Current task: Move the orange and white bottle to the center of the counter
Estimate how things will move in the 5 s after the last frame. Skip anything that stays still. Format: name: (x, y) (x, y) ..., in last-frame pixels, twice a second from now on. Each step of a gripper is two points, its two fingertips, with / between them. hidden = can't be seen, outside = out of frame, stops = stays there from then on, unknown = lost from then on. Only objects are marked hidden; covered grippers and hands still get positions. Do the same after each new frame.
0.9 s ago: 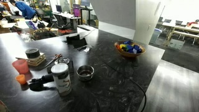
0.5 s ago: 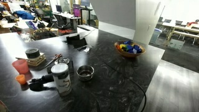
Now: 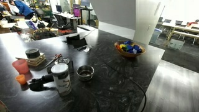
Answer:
orange and white bottle with red cap: (2, 107) (2, 107) (2, 107) (2, 107) (3, 101) (11, 91) (22, 72) (35, 53) (47, 43) (60, 38) (70, 43)
gripper: outside outside outside outside outside (6, 86)/outside (23, 64)/(14, 59) (37, 46)/(28, 44) (49, 31)/(40, 31) (62, 31)/(54, 31) (73, 40)/(65, 40)

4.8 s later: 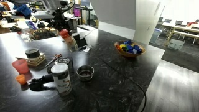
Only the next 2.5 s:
orange and white bottle with red cap: (69, 40) (70, 48) (71, 54) (71, 55) stops
gripper: (71, 36)/(63, 35) (73, 46)/(65, 45) (74, 50)/(66, 49) (74, 50)/(65, 49) (74, 50)/(65, 49) (75, 45)/(67, 45)

